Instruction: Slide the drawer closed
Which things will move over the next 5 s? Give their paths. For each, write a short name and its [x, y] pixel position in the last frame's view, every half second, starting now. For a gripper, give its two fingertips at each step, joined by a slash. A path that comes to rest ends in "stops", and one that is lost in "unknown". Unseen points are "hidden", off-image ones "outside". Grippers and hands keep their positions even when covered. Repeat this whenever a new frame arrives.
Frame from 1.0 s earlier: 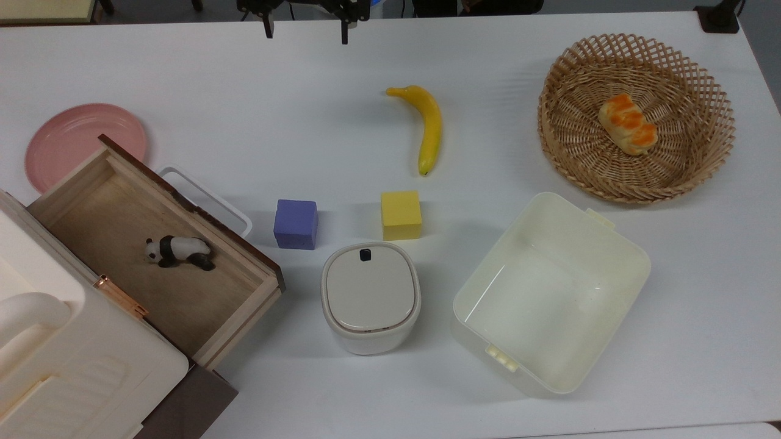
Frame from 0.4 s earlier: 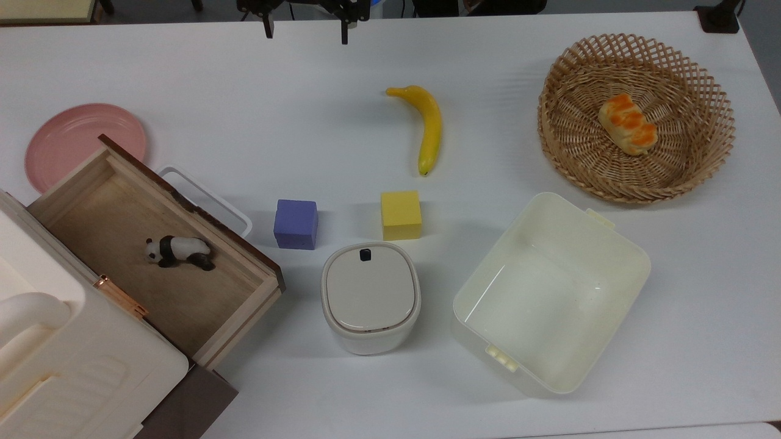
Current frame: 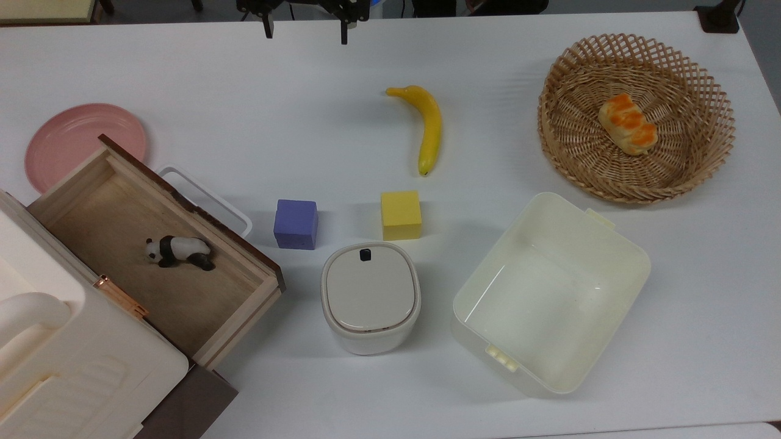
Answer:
wooden drawer with white handle: [151, 250] [151, 250] [151, 250] [151, 250] [151, 250] [150, 251] [135, 266] [101, 295] [82, 314] [77, 319] [77, 320]
toy panda: [179, 252] [179, 252] [179, 252] [179, 252] [179, 252] [178, 254] [164, 269] [134, 296] hidden hidden hidden
gripper: [274, 34]/[341, 40] [303, 44]/[312, 44] [308, 52]/[309, 52] [290, 106]/[290, 106] [250, 175]/[250, 175] [227, 205]/[227, 205] [210, 225]/[211, 226] [167, 250]/[168, 250] [144, 278]/[145, 279] [141, 284]/[141, 284] [150, 281]/[150, 282]

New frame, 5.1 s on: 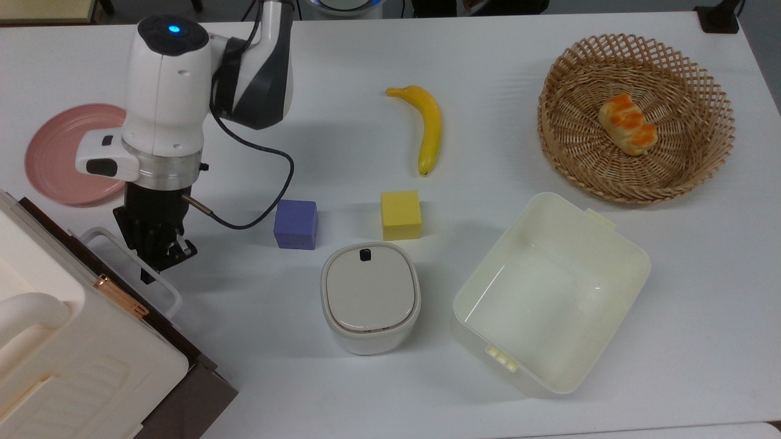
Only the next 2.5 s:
gripper: [149, 280]/[149, 280] [135, 261]/[135, 262] [133, 261]/[133, 261] [215, 214]/[216, 214] [301, 110]/[303, 111] [315, 64]/[341, 68]

